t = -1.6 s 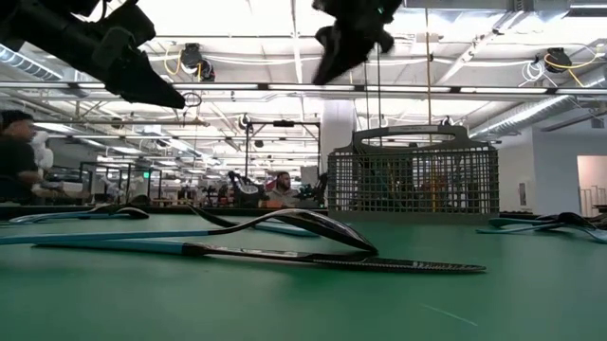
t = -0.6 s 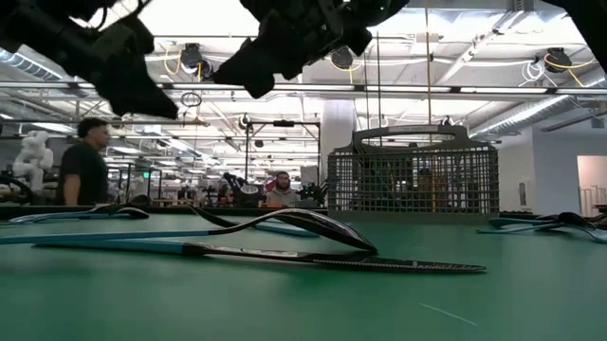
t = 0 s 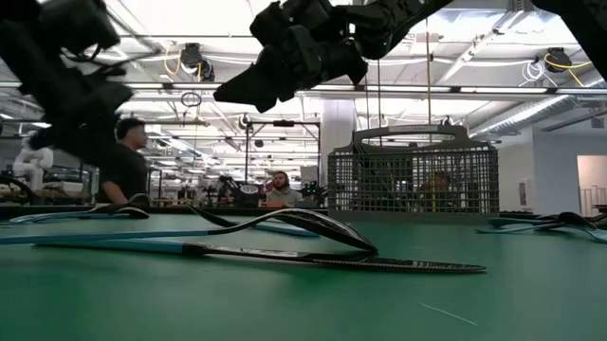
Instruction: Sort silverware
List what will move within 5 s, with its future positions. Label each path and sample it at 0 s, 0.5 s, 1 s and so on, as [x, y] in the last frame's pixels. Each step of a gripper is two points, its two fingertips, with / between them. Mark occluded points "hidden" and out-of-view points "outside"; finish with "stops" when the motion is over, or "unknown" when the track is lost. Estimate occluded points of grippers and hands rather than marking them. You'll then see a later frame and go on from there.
blue-handled fork: [64, 215] [64, 215] [64, 215] [64, 215] [64, 214] [63, 211] [79, 196] [147, 132] [177, 82] [188, 68] [202, 58]
robot's left gripper: [108, 175]/[119, 170] [80, 193]/[94, 193] [86, 202]/[99, 204] [89, 209]/[101, 211] [91, 213]/[102, 216] [99, 211]/[100, 211] [115, 193]/[115, 193] [177, 120]/[177, 120] [205, 58]/[205, 58] [197, 41]/[197, 41] [217, 32]/[217, 32]
robot's right gripper: [218, 88]/[215, 93] [220, 91]/[217, 94] [222, 95]/[219, 99] [223, 96]/[220, 100] [223, 96]/[220, 100] [224, 97]/[220, 101] [227, 102]/[223, 105] [232, 111]/[229, 115] [227, 69]/[225, 74] [222, 59]/[221, 65] [221, 54]/[221, 67]

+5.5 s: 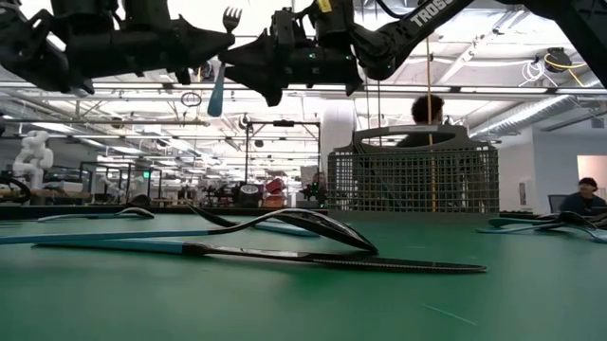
blue-handled fork: [224, 63] [226, 68] [232, 73] [270, 80] [345, 97] [354, 121] [363, 145] [369, 161] stops
robot's left gripper: [234, 39]/[234, 38] [236, 45]/[236, 44] [236, 62]/[237, 59] [232, 75]/[234, 71] [212, 67]/[214, 62] [212, 71]/[214, 67] [212, 71]/[214, 66] [212, 70]/[214, 65] [213, 69]/[214, 64] [215, 68]/[214, 60] [175, 92]/[175, 81]
robot's right gripper: [220, 55]/[222, 69] [221, 63]/[221, 64] [226, 72]/[226, 72] [262, 74]/[262, 74] [350, 88]/[350, 88] [365, 125]/[365, 125] [362, 126]/[362, 126] [360, 130]/[363, 131] [368, 104]/[371, 106] [352, 64]/[353, 67] [334, 49]/[334, 52]

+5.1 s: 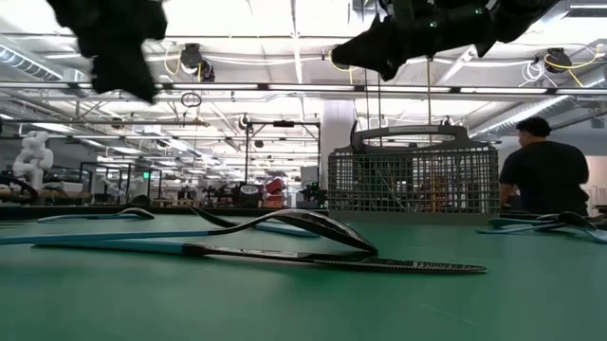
teal-handled fork: hidden hidden hidden hidden hidden hidden hidden hidden [5, 226] [21, 221] [59, 193]
robot's left gripper: [148, 108]/[151, 98] outside outside outside outside outside outside outside outside outside outside
robot's right gripper: [331, 53]/[331, 56] [330, 55]/[330, 57] [334, 65]/[333, 68] [337, 65]/[336, 68] stops

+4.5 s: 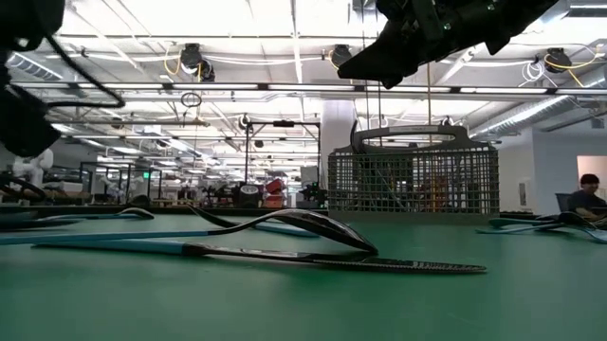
teal-handled fork: [21, 221] [59, 193] [97, 166] [157, 127] [230, 81] [259, 58] [262, 51] [260, 53] [264, 41] [267, 29] [270, 28]
robot's left gripper: outside outside [101, 163]/[103, 161] [181, 111]/[182, 109] [247, 86]/[248, 83] [274, 41]/[275, 37] [276, 50]/[277, 47] [278, 53]/[279, 50] [285, 38]/[285, 34] [290, 31]/[290, 27] [290, 34]/[290, 25]
robot's right gripper: [338, 69]/[337, 72] [338, 69]/[337, 72] [338, 69]/[337, 72] [336, 59]/[335, 62] [345, 14]/[339, 16] [312, 38]/[310, 29] [267, 52]/[266, 41] [264, 71]/[261, 60] [268, 50]/[266, 39] [270, 33]/[269, 23] [272, 27]/[272, 27]

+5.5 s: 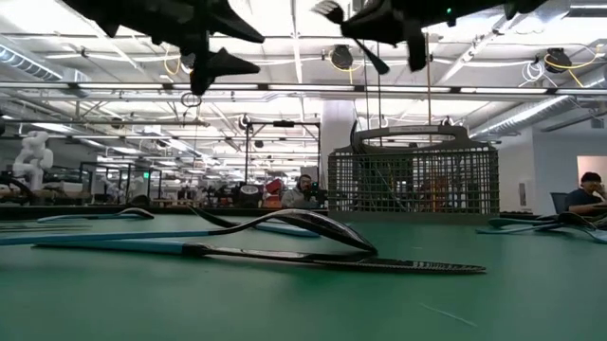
teal-handled fork: [351, 37] [364, 57] [380, 99] [382, 121] [380, 137] [379, 154] [377, 168] stops
robot's left gripper: [258, 67]/[262, 40] [233, 68]/[236, 47] [223, 49]/[221, 29] [223, 45]/[220, 22] [223, 44]/[220, 22] [223, 44]/[220, 22] [223, 43]/[219, 20] [223, 43]/[219, 21] [224, 58]/[220, 38] [226, 86]/[228, 73] [226, 88]/[228, 75]
robot's right gripper: [341, 30]/[341, 30] [356, 37]/[356, 37] [372, 88]/[372, 88] [371, 108]/[371, 108] [367, 109]/[370, 111] [367, 102]/[372, 105] [373, 63]/[377, 66] [398, 97]/[392, 95] [441, 120]/[428, 117] [503, 175]/[483, 176] [540, 195]/[518, 199]

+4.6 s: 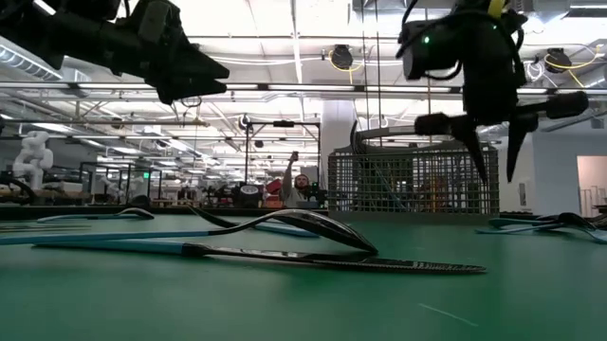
teal-handled fork: [534, 222] [534, 222] [534, 222] [525, 222] [531, 223] [507, 207] [418, 97] [365, 96] [387, 134] [388, 161] [388, 168]
blue-handled utensil: [548, 224] [548, 224] [548, 224] [548, 224] [543, 224] [525, 223] stops
blue-handled spoon: [576, 226] [576, 226] [576, 226] [576, 226] [560, 227] [529, 226] stops
robot's right gripper: [510, 184]/[490, 185] [546, 198]/[524, 202] [552, 212]/[529, 215] [545, 227]/[525, 229] [541, 227]/[538, 228] [509, 209]/[509, 209] [411, 91]/[411, 91] [360, 94]/[360, 94] [382, 126]/[382, 126] [385, 133]/[386, 134] [382, 129]/[387, 130]

